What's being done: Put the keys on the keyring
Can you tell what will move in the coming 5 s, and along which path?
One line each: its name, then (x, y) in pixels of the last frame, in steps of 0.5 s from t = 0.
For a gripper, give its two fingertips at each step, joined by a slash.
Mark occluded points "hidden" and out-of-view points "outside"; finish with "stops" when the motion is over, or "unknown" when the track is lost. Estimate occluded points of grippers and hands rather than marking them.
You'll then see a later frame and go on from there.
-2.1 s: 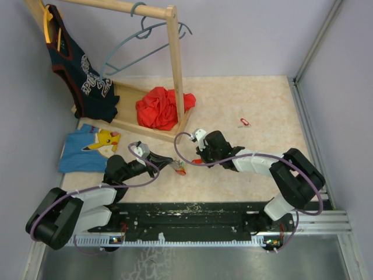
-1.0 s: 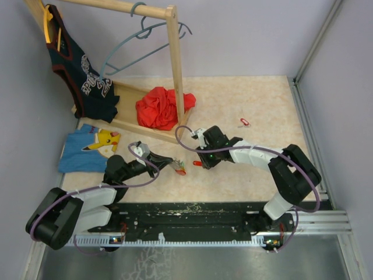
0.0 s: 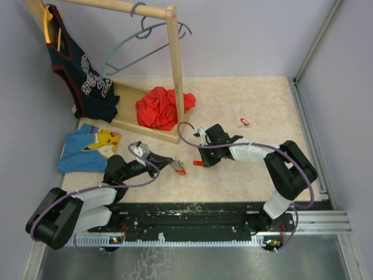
key with red tag: (200, 163) (199, 164) (202, 152) (200, 153) hidden (185, 169) hidden hidden hidden hidden hidden
robot's left gripper: (173, 160)/(173, 160) (173, 160)/(173, 160) (173, 159)/(173, 159) (175, 159)/(175, 159) (176, 165)/(176, 165) (175, 168)/(175, 168) stops
robot's right gripper: (203, 165)/(205, 164) (203, 165)/(204, 165) (201, 149)/(202, 148) (197, 151)/(197, 150) (189, 162)/(189, 161) (185, 168)/(185, 167) stops

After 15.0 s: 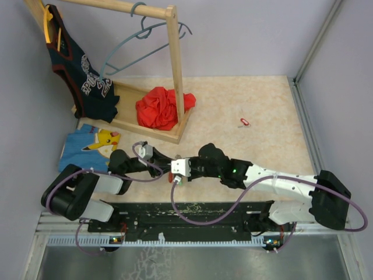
large metal keyring with red handle: (176, 169) (177, 169) (175, 168) (175, 167) (176, 167) (176, 167) (177, 169) (179, 174) (180, 176) stops
robot's left gripper: (177, 162)/(177, 166) (178, 165)/(178, 168) (178, 165)/(178, 165) (177, 162)/(177, 162) (177, 161)/(177, 161) (177, 159)/(177, 163) (176, 163)/(177, 169) (175, 165)/(177, 169) (179, 169)/(181, 173) (180, 172)/(184, 175) (180, 173)/(183, 176)
robot's right gripper: (181, 165)/(181, 164) (180, 164)/(180, 164) (181, 165)/(181, 165) (182, 168)/(182, 168) (183, 163)/(183, 163) (183, 162)/(183, 162) (184, 165)/(184, 164) (191, 180)/(191, 179) (196, 189)/(197, 187) (194, 179)/(198, 176) (189, 182)/(194, 179)

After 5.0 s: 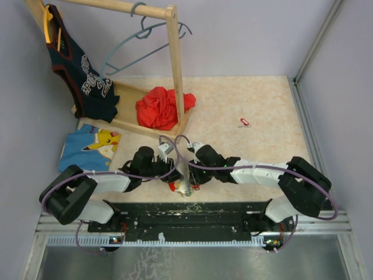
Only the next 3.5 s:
robot's left gripper: (180, 173)/(183, 176) (180, 174)/(183, 176) (181, 174)/(184, 177) (176, 162)/(180, 164) (178, 163)/(182, 167) (170, 162)/(180, 168) (145, 147)/(162, 150) (134, 148)/(151, 149)
robot's right gripper: (189, 182)/(194, 180) (190, 183)/(193, 182) (188, 182)/(189, 182) (188, 173)/(189, 172) (196, 170)/(200, 167) (196, 166)/(214, 157) (217, 149)/(238, 146) (235, 148)/(257, 150)

